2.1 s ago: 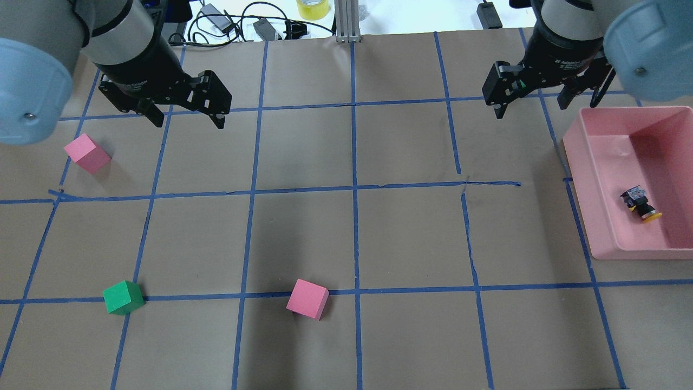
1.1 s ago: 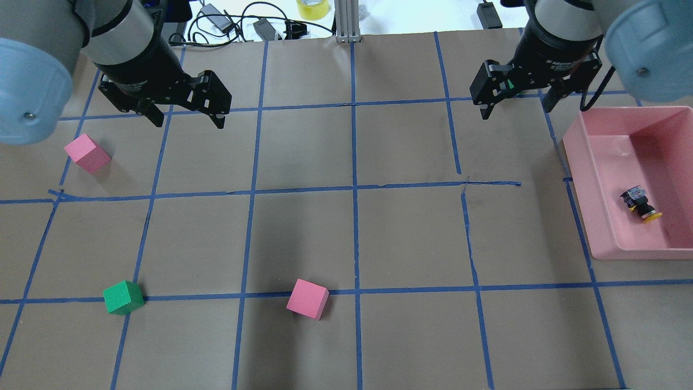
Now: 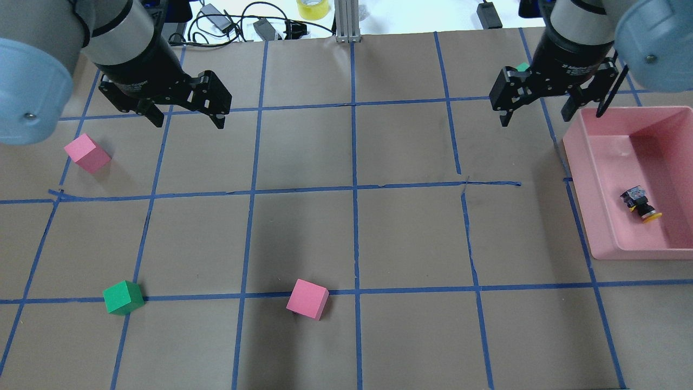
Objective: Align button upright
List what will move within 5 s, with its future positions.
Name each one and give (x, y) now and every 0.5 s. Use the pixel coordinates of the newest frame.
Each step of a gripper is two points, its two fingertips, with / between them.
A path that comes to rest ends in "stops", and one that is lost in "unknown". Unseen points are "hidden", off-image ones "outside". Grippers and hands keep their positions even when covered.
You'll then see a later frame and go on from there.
robot's right gripper: (505, 122)/(562, 118) (581, 116)/(638, 115) (617, 123)/(666, 117) (623, 160)/(668, 156) (616, 173)/(658, 171) (609, 178)/(650, 177) (610, 184)/(639, 183) (630, 179)/(631, 179) (646, 162)/(646, 162) (644, 152)/(645, 152) (621, 166)/(659, 165)

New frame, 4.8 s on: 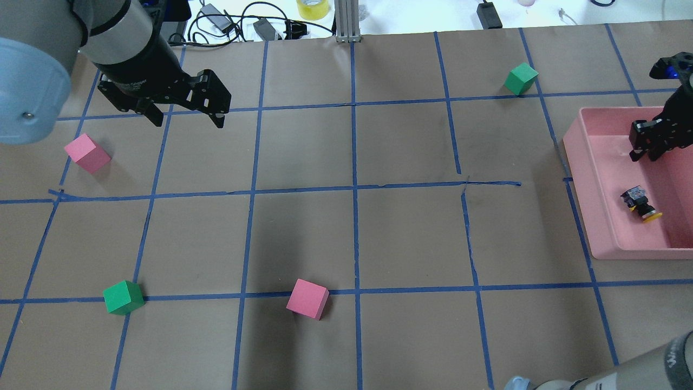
robot's right gripper: (627, 163)/(653, 162) (617, 177)/(660, 175) (609, 194)/(651, 193) (611, 205)/(651, 203) (614, 207)/(654, 205) (614, 207)/(654, 205) (616, 209)/(651, 202) (623, 209)/(658, 198) (625, 213)/(657, 199) (627, 218)/(657, 203) (627, 219)/(657, 204)

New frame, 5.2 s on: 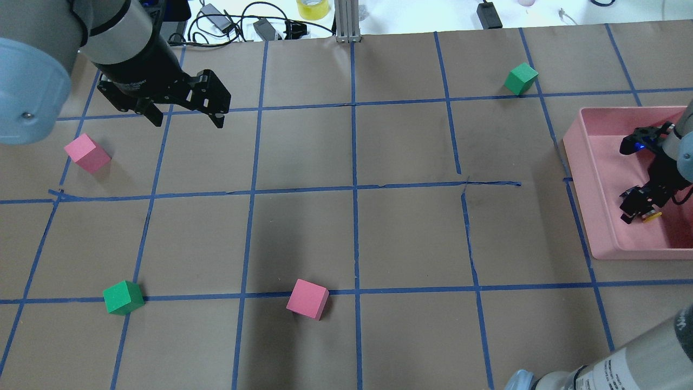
black push button with yellow cap: (641, 204) (641, 204) (638, 204) (645, 194) (655, 175) (627, 150) (519, 137) (416, 127) (351, 134) (344, 141) (343, 147)
robot's right gripper: (627, 220)/(657, 205) (625, 222)/(653, 208) (633, 219)/(645, 214) (639, 208)/(651, 204) (649, 188)/(663, 184) (644, 145)/(660, 141) (527, 125)/(543, 123) (405, 138)/(420, 138) (345, 146)/(359, 145) (336, 154)/(349, 153) (337, 158)/(350, 156)

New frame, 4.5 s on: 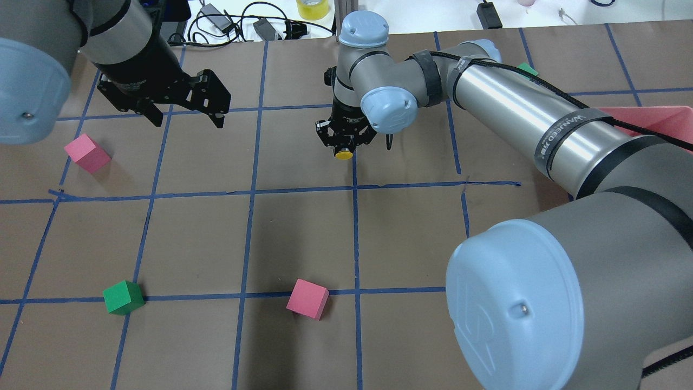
robot's left gripper: (163, 121)/(220, 122) (163, 121)/(220, 122) (163, 121)/(220, 122) (163, 121)/(220, 122) (165, 111)/(221, 112) (171, 113)/(226, 114) (202, 119)/(250, 120) (231, 143)/(275, 144) (276, 172)/(317, 169) (326, 176)/(365, 173) (323, 176)/(360, 171)
robot's right gripper: (336, 154)/(350, 153) (337, 158)/(350, 157) (336, 160)/(352, 158) (328, 146)/(364, 141) (344, 130)/(385, 124) (379, 122)/(428, 118) (403, 106)/(455, 103) (448, 96)/(502, 92) (477, 110)/(532, 102) (482, 133)/(539, 124) (480, 135)/(536, 127)

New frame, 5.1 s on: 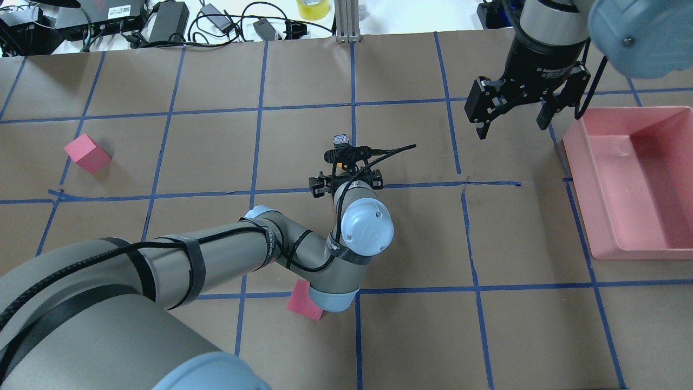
black push button with yellow cap: (343, 152) (343, 152) (343, 152) hidden hidden hidden hidden hidden (323, 149) (345, 166) (353, 172)
robot's left gripper: (322, 175)/(359, 170) (331, 177)/(365, 175) (324, 169)/(356, 168) (327, 166)/(355, 165) (334, 161)/(356, 160) (337, 161)/(354, 160) (335, 153)/(351, 152) (312, 138)/(328, 135) (316, 156)/(332, 148) (344, 174)/(355, 160) (352, 179)/(360, 163)

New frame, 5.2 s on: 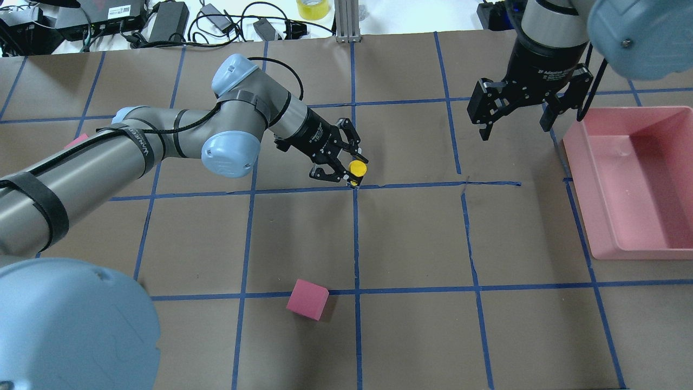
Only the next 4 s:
robot's left gripper: (356, 179)/(364, 163) (355, 181)/(363, 166) (346, 187)/(362, 155) (316, 166)/(338, 132) (256, 146)/(292, 120) (192, 123)/(241, 110) (156, 132)/(212, 129) (155, 140)/(211, 142) (160, 146)/(215, 148)
robot's right gripper: (485, 136)/(541, 128) (485, 127)/(541, 119) (482, 117)/(538, 109) (481, 117)/(536, 109) (482, 111)/(538, 103) stops

